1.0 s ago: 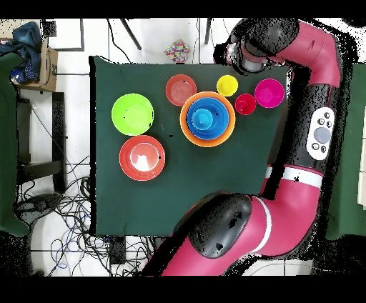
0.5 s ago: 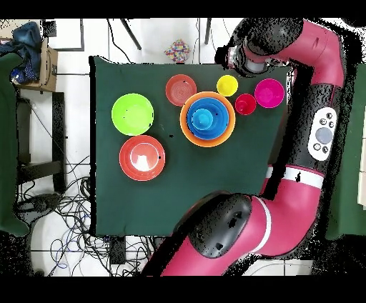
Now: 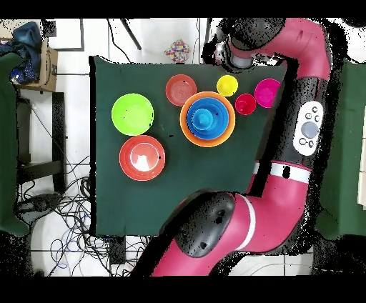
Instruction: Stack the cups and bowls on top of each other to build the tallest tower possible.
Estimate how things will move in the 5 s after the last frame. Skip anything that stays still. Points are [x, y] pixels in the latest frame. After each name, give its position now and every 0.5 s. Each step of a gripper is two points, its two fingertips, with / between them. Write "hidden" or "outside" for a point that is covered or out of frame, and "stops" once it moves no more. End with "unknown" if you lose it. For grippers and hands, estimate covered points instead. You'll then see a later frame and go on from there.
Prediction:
gripper: [213, 62]/[225, 63] [191, 55]/[204, 57] [172, 52]/[185, 52] [161, 56]/[174, 56] [157, 63]/[169, 63] [155, 65]/[167, 65] [154, 64]/[165, 64] [142, 56]/[154, 56] [130, 47]/[143, 47] [123, 43]/[136, 43] [108, 53]/[122, 51]

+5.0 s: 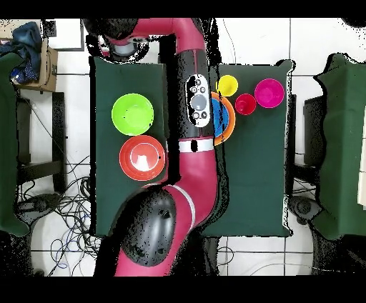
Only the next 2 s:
gripper: [110, 51]/[124, 50] [99, 60]/[112, 57] [88, 72]/[101, 67] [91, 89]/[103, 83] [102, 98]/[113, 92]

